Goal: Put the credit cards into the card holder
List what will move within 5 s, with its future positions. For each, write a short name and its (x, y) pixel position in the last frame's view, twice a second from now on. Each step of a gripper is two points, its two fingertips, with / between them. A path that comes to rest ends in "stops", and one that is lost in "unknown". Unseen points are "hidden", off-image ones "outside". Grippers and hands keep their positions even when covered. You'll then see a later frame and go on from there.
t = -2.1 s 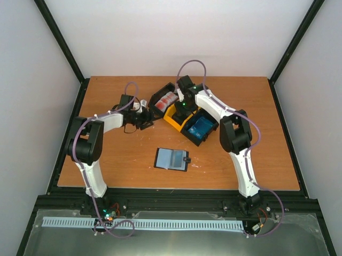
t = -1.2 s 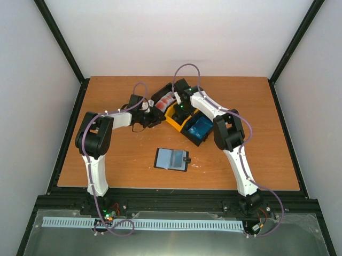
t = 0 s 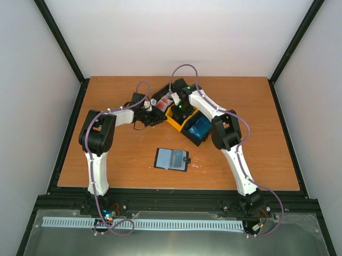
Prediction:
black credit card: hidden hidden hidden hidden hidden (184, 118) (184, 118) (183, 118) (184, 117) (184, 113) (184, 108)
robot's left gripper: (163, 121)/(167, 119) (164, 121)/(167, 118) (164, 121)/(167, 119) (164, 121)/(167, 119) (165, 122)/(168, 120) (163, 122)/(167, 119) (163, 122)/(167, 119) (163, 122)/(167, 120) (163, 122)/(166, 120) (162, 122)/(166, 120) (158, 116)/(166, 111)
robot's right gripper: (175, 118)/(181, 115) (173, 119)/(180, 117) (174, 117)/(179, 116) (172, 118)/(178, 117) (173, 126)/(178, 125) (176, 119)/(177, 119) (176, 119)/(178, 119) (176, 123)/(180, 122) (178, 121)/(179, 121) (182, 113)/(182, 113) (189, 101)/(190, 101)

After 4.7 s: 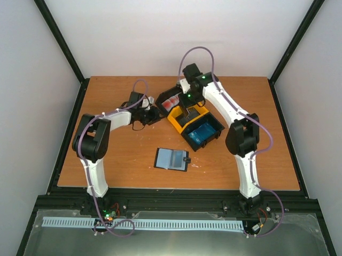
black credit card: (184, 109) (184, 107) (178, 107) (178, 103) (178, 93) (175, 86) (174, 83) (173, 82) (172, 83) (171, 86) (169, 87)
black credit card: (184, 109) (184, 107) (178, 107) (178, 103) (178, 93) (175, 86) (174, 83) (173, 83) (172, 83) (171, 86) (169, 87)
robot's left gripper: (160, 119)/(165, 116) (160, 115)/(168, 110) (175, 109)/(178, 105) (177, 103)/(177, 103) (176, 92)/(176, 92) (172, 82)/(172, 82) (172, 82)/(171, 82) (171, 81)/(171, 81) (171, 82)/(171, 81) (171, 88)/(171, 87) (172, 92)/(172, 92)
robot's right gripper: (183, 105)/(183, 105) (187, 104)/(187, 104) (182, 104)/(182, 104) (183, 100)/(183, 101) (184, 93)/(185, 96) (184, 88)/(184, 91) (182, 88)/(181, 90) (180, 90)/(179, 91) (179, 89)/(179, 90) (175, 90)/(175, 90) (175, 90)/(175, 92)

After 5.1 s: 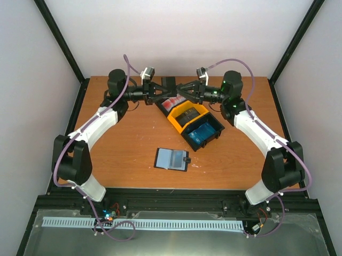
black credit card: (169, 87) (168, 85) (167, 84) (166, 84) (165, 83) (165, 85) (167, 84) (174, 80) (180, 90) (179, 126) (178, 155)
black credit card: (168, 87) (167, 85) (167, 84) (166, 84) (164, 84) (165, 85) (165, 86) (165, 91) (160, 107) (151, 134) (151, 155)
robot's left gripper: (170, 92)/(170, 92) (169, 89)/(169, 89) (169, 89)/(169, 89) (168, 88)/(168, 88) (168, 89)/(168, 88) (168, 91)/(168, 91) (168, 92)/(168, 91) (166, 92)/(166, 92) (161, 99)/(161, 99) (150, 142)/(150, 142) (151, 154)/(151, 154)
robot's right gripper: (177, 89)/(177, 92) (177, 91)/(177, 93) (176, 93)/(176, 94) (174, 91)/(175, 92) (172, 91)/(173, 92) (170, 93)/(170, 94) (171, 93)/(171, 93) (177, 86)/(177, 86) (186, 88)/(186, 88) (179, 139)/(179, 139) (179, 161)/(179, 161)

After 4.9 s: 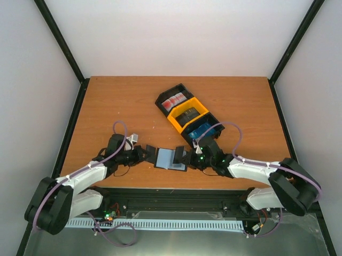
black credit card: (179, 155) (175, 156) (174, 158) (173, 160) (171, 160) (169, 158) (165, 158) stops
robot's right gripper: (180, 160)/(180, 160) (176, 161)/(176, 161) (175, 164)/(175, 164) (175, 166)/(175, 166) (175, 164)/(175, 164) (171, 164)/(171, 164) (166, 164)/(167, 164) (164, 158)/(170, 161) (164, 160)/(170, 162) (163, 156)/(170, 157) (180, 159)/(187, 160)

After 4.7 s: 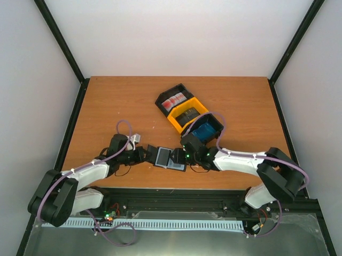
black credit card: (152, 154) (158, 157) (162, 159) (163, 158) (166, 157) stops
robot's left gripper: (152, 154)/(152, 154) (159, 155)/(159, 155) (164, 157)/(164, 157) (165, 158)/(166, 157) (167, 157)/(167, 157) (168, 157)/(168, 157) (166, 156)/(167, 155) (168, 157)/(168, 156) (169, 155)/(169, 155) (172, 158)/(172, 158) (167, 160)/(173, 158)
robot's right gripper: (171, 156)/(178, 157) (183, 163)/(191, 164) (183, 164)/(191, 164) (181, 164)/(189, 164) (180, 164)/(187, 165) stops

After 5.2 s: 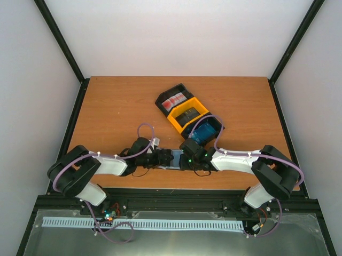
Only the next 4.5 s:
black credit card: (165, 157) (165, 158) (165, 158) (164, 157) (164, 157) (163, 157) (168, 157) (171, 157) stops
robot's left gripper: (166, 160)/(173, 157) (165, 158)/(174, 155) (163, 156)/(173, 153) (164, 157)/(171, 155) (164, 158)/(173, 156) (158, 158)/(168, 156) (162, 158)/(169, 157) (166, 160)/(173, 159) (167, 159)/(175, 158) (152, 156)/(164, 154)

